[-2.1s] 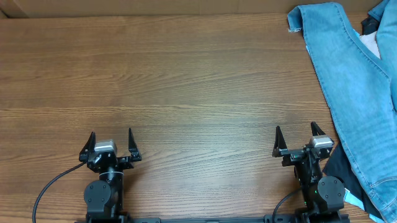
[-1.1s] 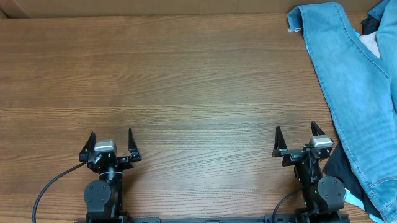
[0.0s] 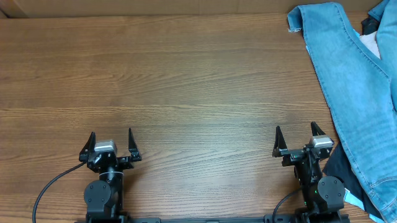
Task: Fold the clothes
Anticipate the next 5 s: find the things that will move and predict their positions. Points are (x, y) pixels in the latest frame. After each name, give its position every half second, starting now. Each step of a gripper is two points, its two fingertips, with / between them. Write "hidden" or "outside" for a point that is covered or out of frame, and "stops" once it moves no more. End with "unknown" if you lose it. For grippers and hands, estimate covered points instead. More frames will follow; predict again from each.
blue denim jeans: (365, 96) (365, 96) (365, 96) (365, 96) (365, 96) (365, 96) (365, 96) (365, 96) (365, 95) (357, 89) (318, 90)
robot's left gripper: (95, 133)/(129, 129) (95, 133)/(129, 129) (95, 133)/(129, 129) (93, 134)/(128, 130) (88, 121)/(125, 115) stops
robot's right gripper: (278, 127)/(311, 123) (278, 127)/(311, 123) (277, 127)/(311, 122) (287, 127)/(320, 128) (295, 116)/(331, 122) (324, 125)/(356, 143) (339, 140)/(367, 156) (337, 146)/(363, 159) (350, 151)/(350, 151) (347, 93)/(347, 93) (247, 81)/(248, 81)

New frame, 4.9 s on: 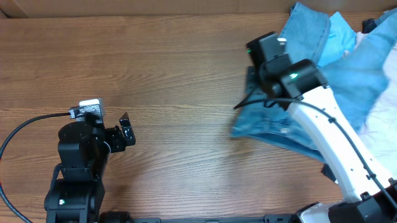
blue denim jeans: (322, 89) (302, 92) (290, 94) (290, 94) (269, 90) (211, 79) (189, 78) (179, 82) (146, 96) (138, 102) (138, 102)
robot's left gripper: (90, 121)/(126, 115) (96, 117)/(131, 113) (159, 107)/(186, 110) (195, 122)/(218, 118) (216, 127)/(217, 127) (83, 80)/(91, 72) (111, 130)/(130, 110) (130, 137)/(130, 137) (35, 136)/(38, 126) (59, 126)/(67, 113) (81, 119)/(94, 108)
robot's right gripper: (258, 80)/(259, 80) (247, 77)/(268, 78) (311, 73)/(346, 87) (317, 76)/(351, 92) (317, 77)/(351, 92) (325, 77)/(359, 94) (325, 79)/(359, 96) (325, 80)/(359, 97) (315, 77)/(349, 93) (275, 86)/(300, 99) (267, 84)/(285, 98)

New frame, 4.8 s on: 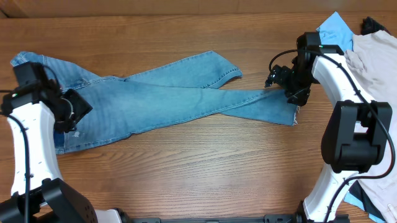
blue denim jeans: (138, 102) (138, 102) (138, 97) (149, 103) (151, 104) (152, 103) (154, 103) (155, 107) (156, 114) (156, 121) (158, 120)
robot's left gripper: (78, 120)/(90, 109) (80, 120)/(93, 108) (79, 120)/(93, 109) (79, 120)/(93, 108) (78, 120)/(93, 108) (78, 120)/(93, 108) (77, 120)/(93, 108) (78, 125)/(95, 111) (102, 141)/(114, 131) (75, 162)/(88, 146) (65, 167)/(77, 147)
robot's right gripper: (266, 87)/(288, 101) (264, 89)/(275, 98) (278, 71)/(278, 71) (295, 123)/(296, 123) (299, 92)/(299, 92) (299, 111)/(299, 111) (301, 118)/(314, 121) (308, 111)/(324, 117) (307, 110)/(323, 115) (304, 108)/(321, 114) (256, 86)/(272, 88)

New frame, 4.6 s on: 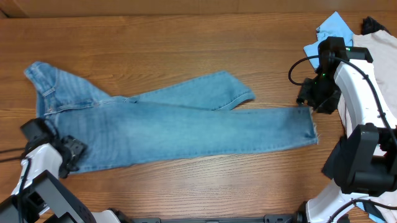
blue denim jeans: (156, 123) (159, 119) (161, 116) (163, 113) (165, 112) (165, 111) (164, 109) (164, 108) (164, 108) (161, 104) (159, 102)
robot's left gripper: (67, 168)/(79, 150) (65, 167)/(78, 147) (65, 167)/(78, 147) (66, 167)/(78, 146) (68, 164)/(83, 141) (68, 129)/(78, 119) (86, 117)/(88, 116) (72, 97)/(75, 95) (91, 129)/(92, 128) (77, 108)/(80, 105) (63, 105)/(78, 94)
robot's right gripper: (298, 104)/(314, 110) (244, 87)/(261, 88) (238, 95)/(239, 95) (298, 22)/(305, 25) (300, 55)/(317, 62) (301, 69)/(319, 75) (300, 69)/(318, 76) (298, 70)/(316, 77) (298, 71)/(316, 78) (298, 71)/(316, 78) (296, 75)/(317, 83)

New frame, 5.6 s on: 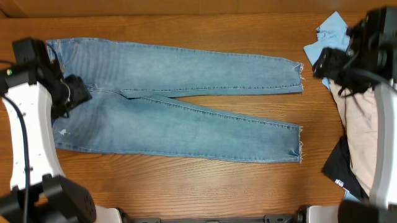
blue denim jeans: (159, 102) (159, 102) (159, 102) (159, 102) (163, 101) (167, 101) (167, 101) (168, 103) (171, 109) (175, 114) (158, 102)
robot's left gripper: (70, 110)/(89, 99) (70, 137)/(93, 117) (72, 138)/(95, 118) (72, 139)/(95, 119) (55, 145)/(76, 121) (55, 162)/(71, 137) (48, 164)/(60, 141) (57, 147)/(57, 147) (37, 147)/(37, 147) (27, 148)/(27, 148) (30, 120)/(30, 120)
robot's right gripper: (312, 71)/(338, 80) (286, 130)/(311, 147) (279, 153)/(290, 167) (285, 155)/(288, 158) (291, 155)/(291, 155) (306, 147)/(306, 147) (306, 149)/(306, 149) (305, 151)/(305, 151) (324, 131)/(324, 131) (343, 112)/(343, 112) (306, 65)/(306, 65)

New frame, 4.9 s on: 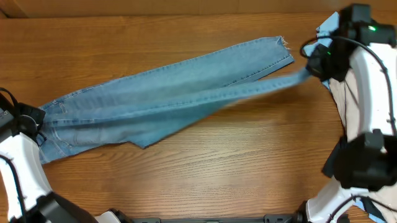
blue denim jeans: (158, 102) (156, 101) (156, 100) (156, 99) (156, 99) (156, 99) (157, 99) (159, 99) (159, 99) (159, 100) (172, 107)
robot's left gripper: (29, 121)/(29, 121) (35, 114)/(36, 114) (35, 111)/(36, 109) (32, 109)/(33, 106) (32, 109)/(47, 83) (68, 130)/(86, 107) (70, 130)/(90, 108) (69, 129)/(89, 107) (69, 129)/(89, 107) (68, 128)/(88, 106) (60, 136)/(83, 114)
robot's right gripper: (312, 72)/(312, 72) (298, 59)/(298, 59) (296, 59)/(296, 59) (298, 60)/(298, 60) (278, 42)/(304, 50) (285, 52)/(302, 55) (286, 59)/(286, 59) (295, 45)/(308, 47) (283, 42)/(303, 44) (285, 60)/(288, 60) (307, 89)/(308, 89)

